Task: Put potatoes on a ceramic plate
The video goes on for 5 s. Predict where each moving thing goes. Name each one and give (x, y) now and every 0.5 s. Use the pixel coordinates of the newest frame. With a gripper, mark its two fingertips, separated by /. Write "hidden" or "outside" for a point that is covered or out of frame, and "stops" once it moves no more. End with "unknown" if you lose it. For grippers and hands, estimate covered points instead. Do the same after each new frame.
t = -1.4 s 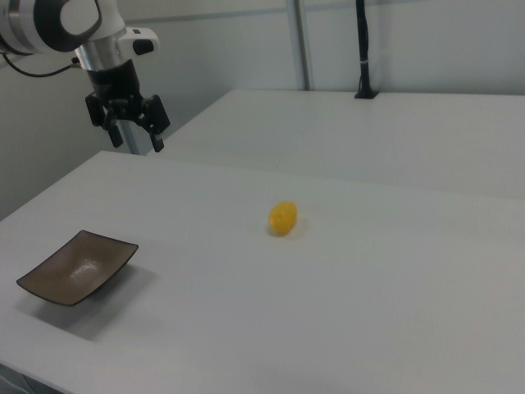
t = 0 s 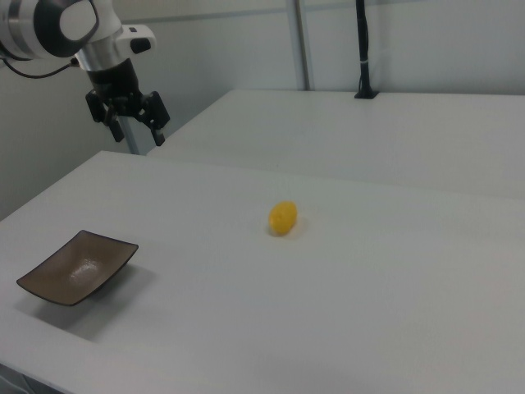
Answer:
yellow potato: (283, 218) (283, 218) (283, 218) (283, 218) (283, 218) (283, 218) (283, 218) (283, 218) (283, 218) (282, 215) (242, 189)
gripper: (160, 144)/(123, 140) (192, 133)/(157, 128) (231, 128)/(199, 121) (265, 143)/(235, 137) (282, 174)/(253, 167) (289, 192)/(261, 184) (296, 203)/(268, 197) (300, 212)/(272, 207) (299, 220)/(275, 215) (296, 219)/(276, 217) (280, 182)/(260, 180)

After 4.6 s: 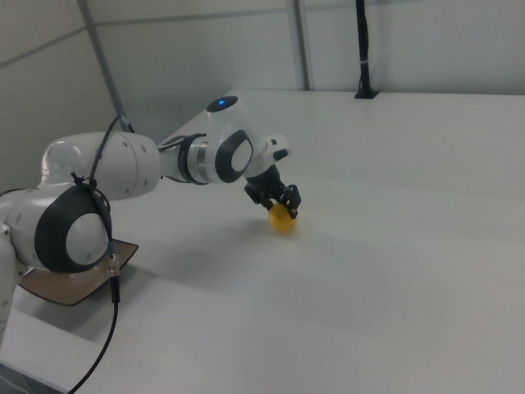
yellow potato: (281, 215) (233, 184) (185, 153) (137, 173) (89, 204) (75, 236) (80, 266) (79, 270) stops
gripper: (295, 217)/(276, 215) (274, 176)/(254, 174) (204, 150)/(181, 148) (142, 174)/(119, 172) (98, 206)/(77, 203) (82, 242)/(64, 237) (90, 271)/(73, 265) (94, 274)/(71, 267) (92, 251)/(66, 243) (109, 180)/(86, 169) (158, 165)/(135, 153)

